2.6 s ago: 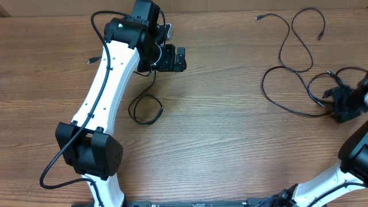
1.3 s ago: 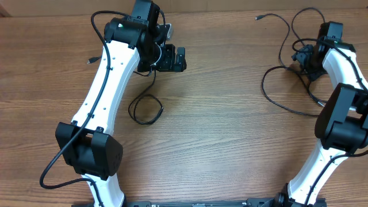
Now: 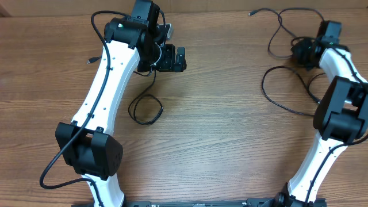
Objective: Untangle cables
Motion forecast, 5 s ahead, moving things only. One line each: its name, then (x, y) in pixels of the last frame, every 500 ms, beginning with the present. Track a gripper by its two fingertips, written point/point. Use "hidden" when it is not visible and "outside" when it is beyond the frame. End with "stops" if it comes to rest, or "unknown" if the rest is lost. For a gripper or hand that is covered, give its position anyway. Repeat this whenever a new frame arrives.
black cable with silver plugs: (306, 91) (306, 91) (306, 91) (303, 87) (300, 83) (296, 79) stops
robot's left gripper: (158, 68)/(185, 67) (158, 68)/(185, 67) (158, 68)/(185, 67) (158, 68)/(185, 67) (158, 68)/(185, 67) (158, 68)/(185, 67) (158, 68)/(185, 67) (158, 68)/(185, 67) (158, 68)/(185, 67) (154, 71)/(182, 67) (108, 95)/(132, 84)
robot's right gripper: (296, 53)/(296, 53) (308, 36)/(320, 57) (354, 75)/(363, 100) (333, 97)/(345, 122) (315, 95)/(326, 114) (307, 79)/(319, 97) (310, 77)/(325, 99) (307, 54)/(324, 76) (239, 51)/(262, 63) (221, 55)/(246, 64) (221, 55)/(246, 64)

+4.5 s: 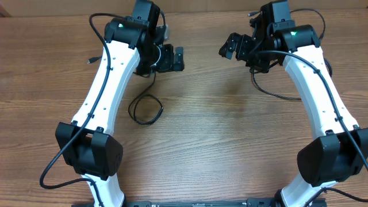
thin black USB cable: (139, 87) (139, 87) (139, 87) (139, 87) (154, 84) (177, 79) (200, 74) (212, 71) (219, 61) (230, 43) (245, 67)
robot's left gripper: (154, 71)/(182, 67) (108, 95)/(132, 84) (122, 114)/(139, 106) (132, 118)/(134, 117) (150, 89)/(150, 89) (184, 75)/(185, 75) (195, 68)/(195, 68) (205, 72)/(205, 72) (197, 74)/(204, 77) (160, 69)/(188, 69) (152, 70)/(180, 67)
robot's right gripper: (221, 55)/(246, 64) (221, 55)/(246, 64) (221, 53)/(245, 63) (221, 53)/(245, 62) (221, 53)/(245, 62) (219, 47)/(242, 59) (214, 50)/(235, 67) (208, 46)/(226, 63) (219, 49)/(219, 49) (220, 20)/(220, 20) (237, 30)/(237, 30)

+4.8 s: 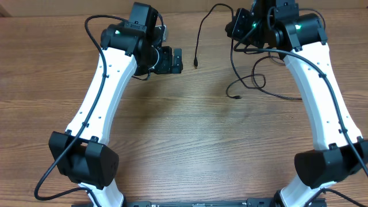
thin black USB cable: (229, 56) (276, 90) (315, 110) (342, 114) (341, 122) (328, 127) (321, 132) stops
robot's right gripper: (229, 31)/(229, 31) (289, 40)/(289, 40) (350, 77)/(350, 77) outside outside (352, 116)/(352, 118) (348, 108)/(347, 123) (354, 75)/(363, 103) outside outside (366, 115)/outside

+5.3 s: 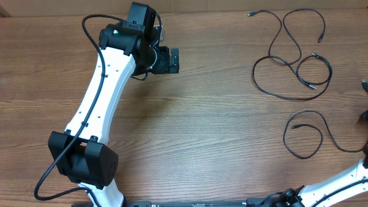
thin black USB cable: (321, 132) (315, 128) (313, 125) (313, 121) (313, 118) (313, 118) (312, 118) (307, 115) (302, 113) (296, 112) (295, 112)
robot's right gripper: (365, 116)/outside outside outside outside outside (363, 78)/outside (341, 93)/(358, 100) (348, 100)/(348, 100) (349, 79)/(349, 79) (344, 63)/(345, 63) (333, 70)/(355, 65)

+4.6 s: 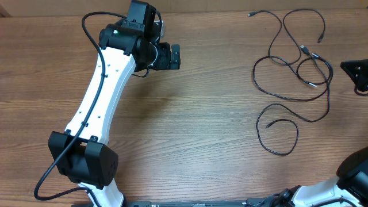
robot's right gripper: (343, 65)/(346, 64) (332, 69)/(352, 67) (335, 45)/(352, 62) (318, 27)/(345, 35) (306, 63)/(331, 66) (308, 65)/(324, 65) (313, 69)/(326, 69) (315, 68)/(320, 69) (311, 69)/(323, 70) (311, 70)/(324, 71) (316, 71)/(316, 71)

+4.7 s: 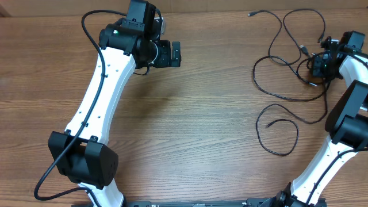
thin black USB cable: (294, 112) (293, 109) (292, 105) (285, 116) (272, 120) (274, 117) stops
robot's left gripper: (152, 61)/(180, 59) (152, 60)/(180, 58) (152, 60)/(180, 57) (152, 60)/(180, 57) (152, 60)/(180, 57) (159, 70)/(186, 70) (188, 91)/(211, 95) (194, 110)/(210, 112) (204, 116)/(220, 119) (205, 115)/(217, 117) (210, 117)/(221, 120)
robot's right gripper: (315, 70)/(317, 71) (317, 70)/(317, 70) (337, 41)/(337, 41) (348, 78)/(348, 78) (342, 111)/(342, 111) (352, 114)/(352, 114) (354, 115)/(354, 115) (354, 115)/(354, 115) stops

